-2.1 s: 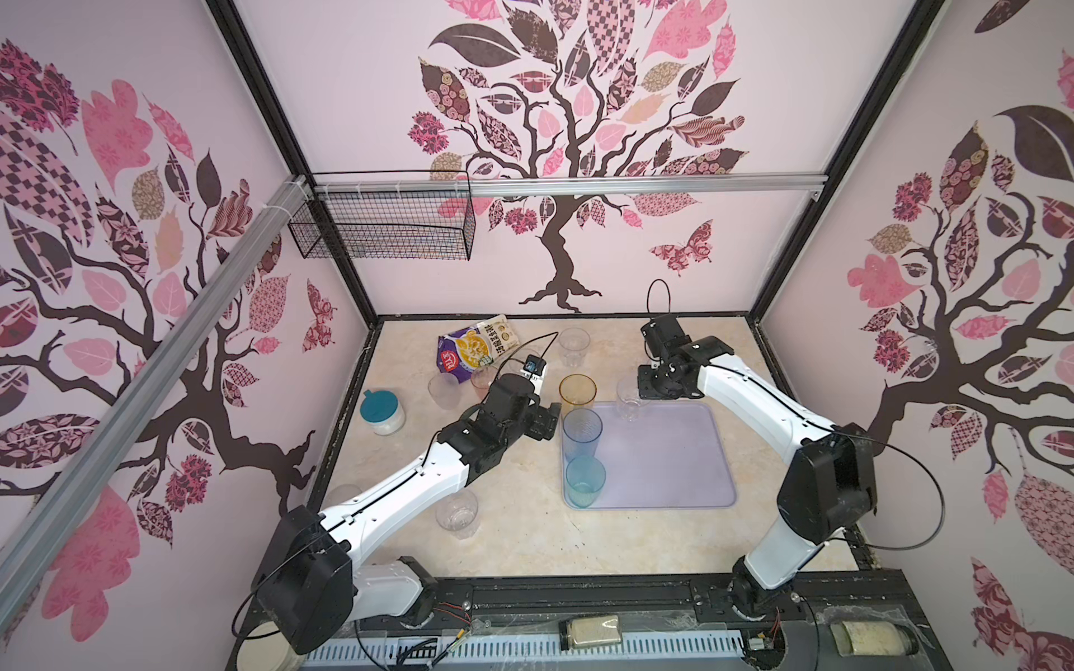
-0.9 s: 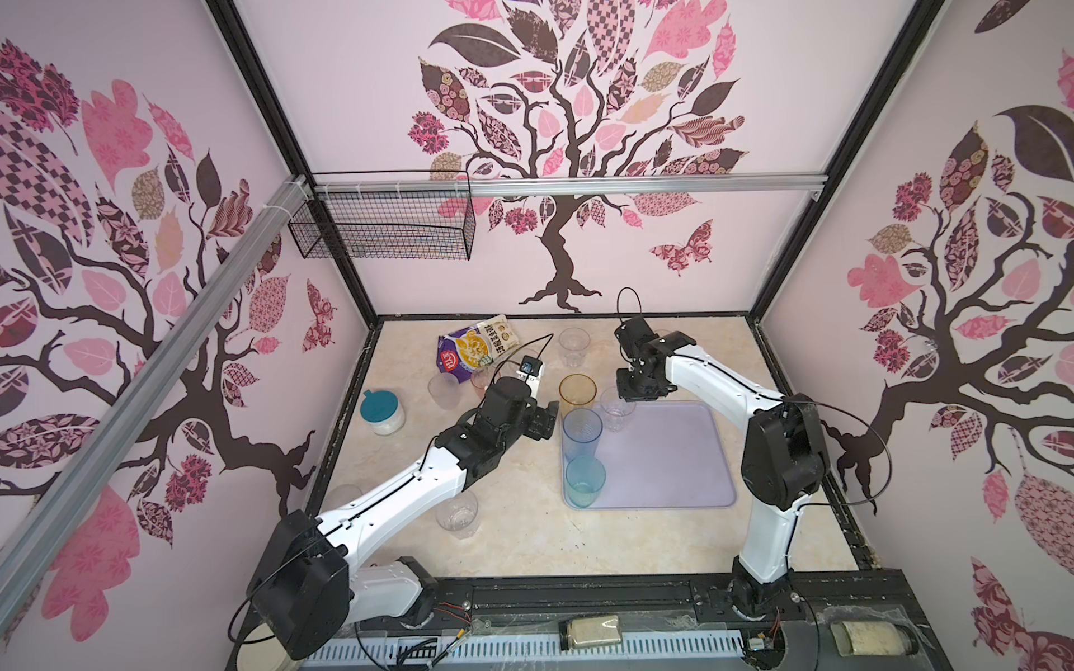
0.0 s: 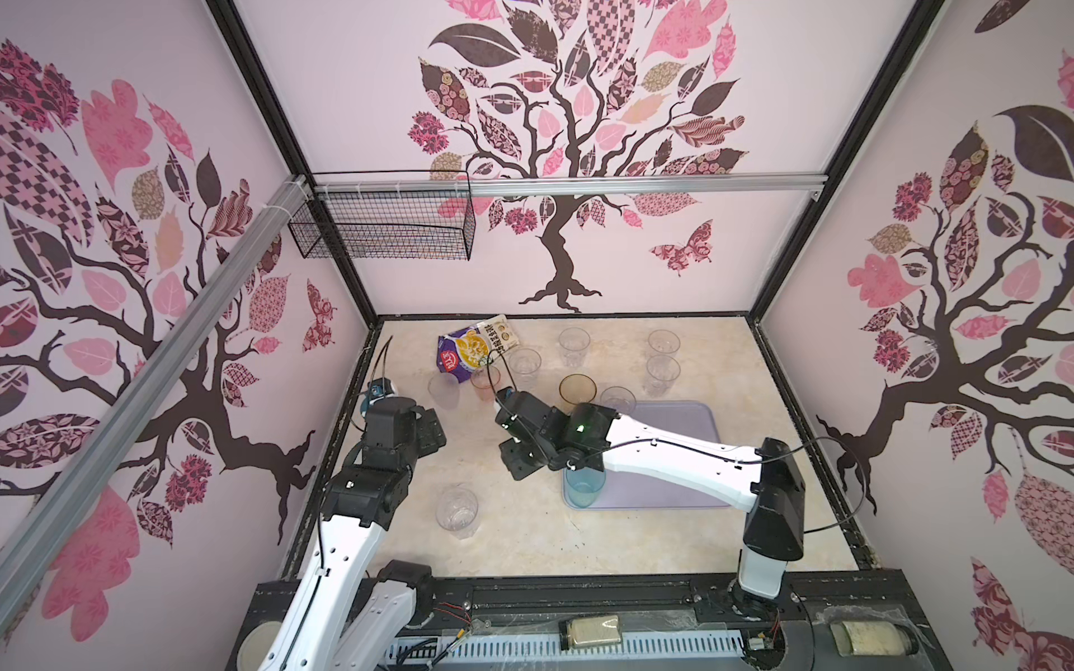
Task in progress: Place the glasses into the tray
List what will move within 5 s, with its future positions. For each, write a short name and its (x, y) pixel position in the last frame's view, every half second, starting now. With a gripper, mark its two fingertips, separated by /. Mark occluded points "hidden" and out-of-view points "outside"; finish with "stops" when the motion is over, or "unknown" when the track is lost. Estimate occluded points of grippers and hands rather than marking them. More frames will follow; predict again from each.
clear glass: (456, 510) (456, 510) (457, 510) (470, 492) (521, 423) (599, 401) (620, 411) (623, 430) (623, 440) stops
robot's left gripper: (394, 430)/(434, 416) (404, 445)/(440, 429) (406, 444)/(442, 429) (403, 443)/(440, 430) (430, 389)/(472, 387) (507, 382)/(546, 396) (517, 396)/(554, 412) (516, 412)/(551, 427) (516, 416)/(551, 431) (510, 416)/(546, 430) (483, 410)/(519, 416)
robot's right gripper: (503, 459)/(521, 449) (469, 493)/(482, 484) (470, 497)/(477, 492) (480, 490)/(482, 489) (545, 397)/(547, 396) (622, 393)/(624, 393) (644, 401)/(646, 400) (649, 420)/(651, 420) (642, 435)/(643, 435) (637, 437)/(643, 436) (629, 418)/(649, 417)

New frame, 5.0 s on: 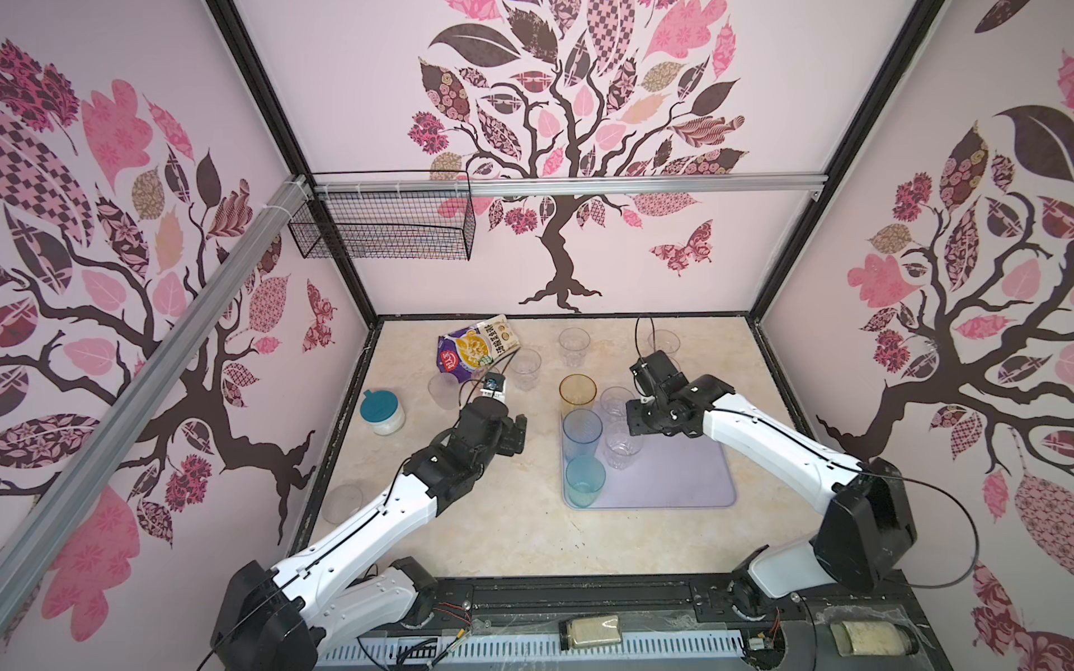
clear glass: hidden (661, 374) (659, 374) (656, 376) (657, 375) (662, 384) (668, 441) (660, 481) (635, 481) (629, 481) (627, 480)
robot's left gripper: (487, 411)/(523, 418) (468, 426)/(501, 419) (466, 432)/(500, 425) (466, 432)/(500, 425) (471, 433)/(504, 427) (492, 425)/(525, 421) (494, 425)/(527, 423) (494, 428)/(526, 424) (494, 437)/(527, 437) (497, 453)/(532, 456) (498, 453)/(532, 457)
robot's right gripper: (629, 422)/(649, 420) (678, 370)/(699, 381) (674, 371)/(687, 381) (673, 381)/(677, 383) (679, 379)/(681, 380) (688, 388)/(690, 389) (690, 446)/(693, 446) (681, 477)/(683, 477) (651, 480)/(654, 480) (647, 479)/(649, 479) (643, 476)/(651, 476)

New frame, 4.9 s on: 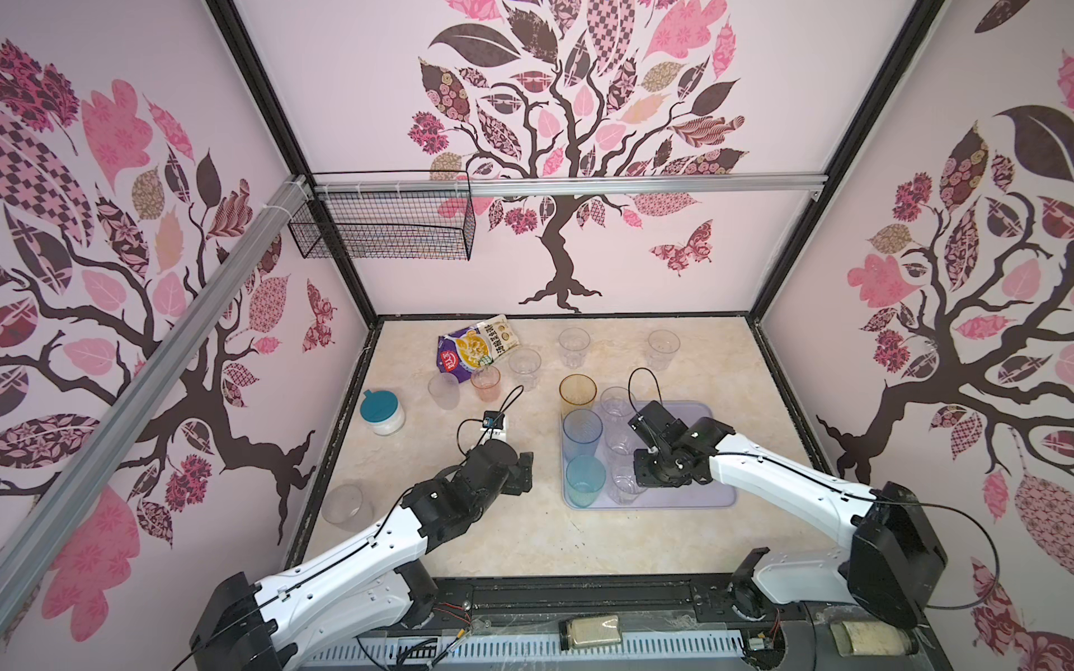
clear glass: (663, 347) (663, 347) (663, 347) (662, 347) (659, 348) (653, 350) (650, 349) (648, 349) (654, 380) (653, 400) (651, 410)
robot's left gripper: (498, 453)/(532, 457) (496, 440)/(532, 446) (484, 408)/(522, 413) (493, 413)/(530, 419) (500, 418)/(536, 426) (499, 418)/(534, 426) (499, 418)/(534, 426) (491, 413)/(527, 419) (493, 430)/(529, 438) (490, 426)/(527, 436) (498, 415)/(533, 425)
robot's right gripper: (645, 477)/(648, 477) (632, 440)/(654, 440) (640, 389)/(664, 394) (673, 361)/(691, 373) (668, 339)/(682, 350) (671, 348)/(675, 351) (669, 353)/(671, 354) (672, 349)/(673, 350) (675, 380)/(677, 380) (677, 400)/(679, 400) (677, 407)/(679, 407)

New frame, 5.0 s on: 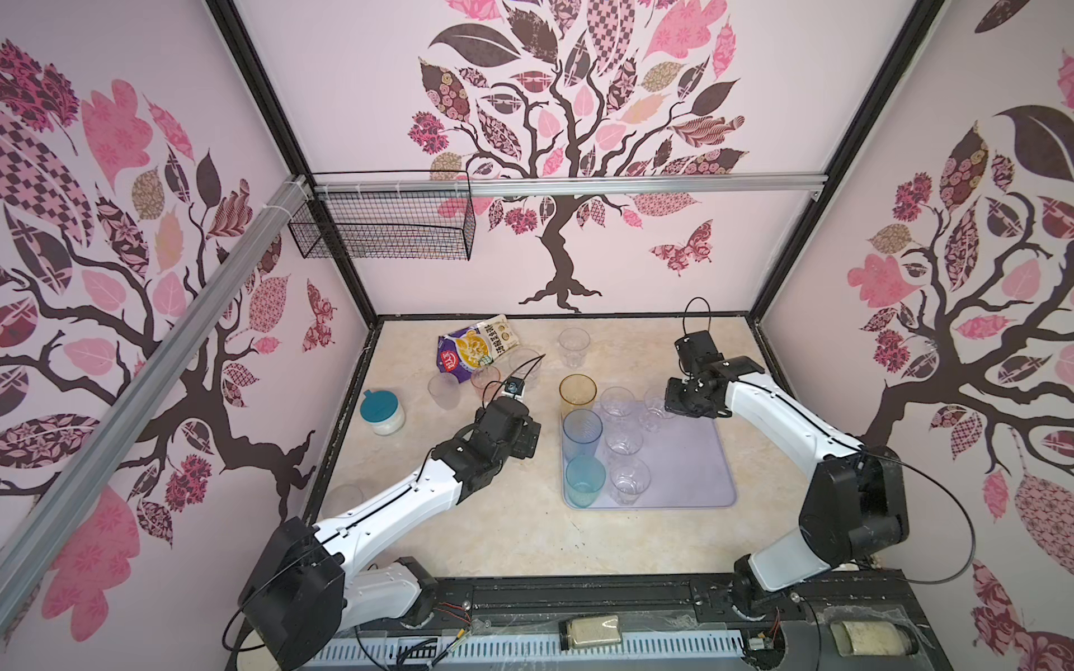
robot's left gripper: (498, 415)/(533, 425) (498, 406)/(534, 418) (508, 405)/(543, 418) (508, 406)/(543, 419) (510, 408)/(545, 421) (511, 408)/(546, 421) (513, 408)/(547, 421) (514, 409)/(548, 422) (514, 391)/(549, 404) (518, 389)/(552, 401) (520, 398)/(554, 410)
robot's right gripper: (676, 406)/(678, 407) (680, 406)/(682, 406) (676, 403)/(678, 403) (675, 406)/(676, 407) (678, 406)/(680, 406) (676, 405)/(682, 406) (673, 405)/(684, 406) (670, 404)/(685, 407) (664, 370)/(680, 374) (630, 341)/(645, 347) (596, 336)/(611, 342)

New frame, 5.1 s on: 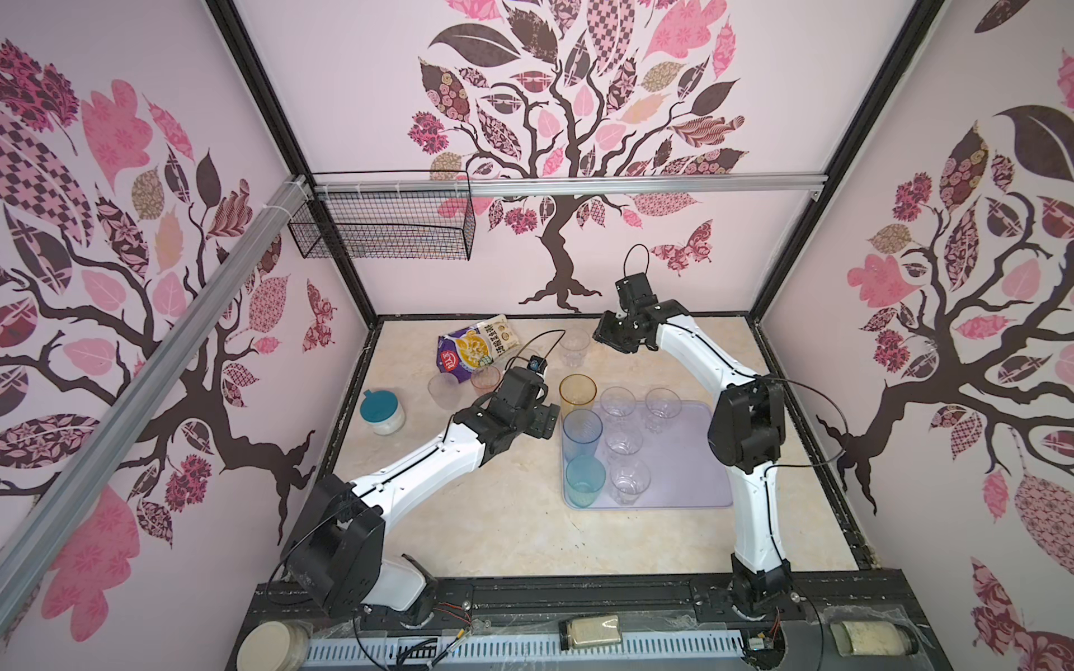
clear glass: (574, 346) (572, 349) (571, 352) (569, 349) (591, 322) (641, 371) (676, 427) (673, 442) stops
robot's left gripper: (520, 399)/(554, 411) (518, 401)/(552, 414) (516, 403)/(550, 415) (494, 392)/(528, 398) (513, 368)/(548, 377) (571, 381)/(604, 398) (613, 415)/(643, 441) (607, 417)/(638, 442) (600, 419)/(631, 444) (597, 417)/(628, 442) (574, 403)/(608, 427)
robot's right gripper: (594, 335)/(608, 341) (580, 342)/(594, 349) (579, 349)/(590, 354) (585, 350)/(587, 351) (608, 324)/(610, 325) (665, 374)/(667, 374) (699, 434)/(702, 435) (693, 445)/(697, 446) (681, 447)/(685, 448) (682, 443)/(686, 445) (676, 426)/(696, 431)

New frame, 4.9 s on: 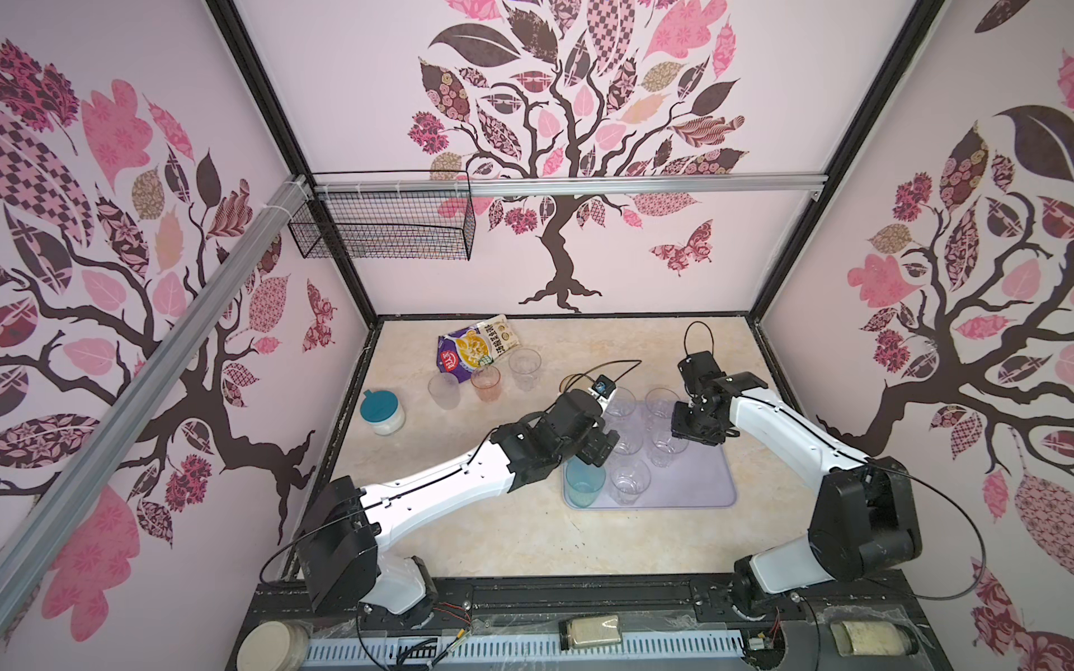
clear glass: (524, 367) (524, 367) (524, 367) (524, 368) (524, 369) (522, 364) (519, 325) (643, 401) (675, 465) (675, 479) (675, 485)
robot's left gripper: (581, 409)/(614, 433) (497, 371)/(534, 380) (486, 358)/(515, 357) (495, 346)/(520, 348) (500, 358)/(513, 360) (505, 353)/(507, 353) (498, 321)/(500, 321) (620, 367)/(621, 368) (658, 446)/(660, 447) (661, 467)/(661, 468) (658, 464)/(659, 465)
robot's right gripper: (677, 432)/(695, 437) (656, 389)/(677, 393) (633, 388)/(653, 392) (634, 399)/(653, 402) (633, 399)/(653, 402) (633, 397)/(652, 401) (641, 388)/(661, 392) (717, 363)/(735, 377) (729, 361)/(746, 379) (726, 362)/(742, 379) (720, 367)/(736, 384)

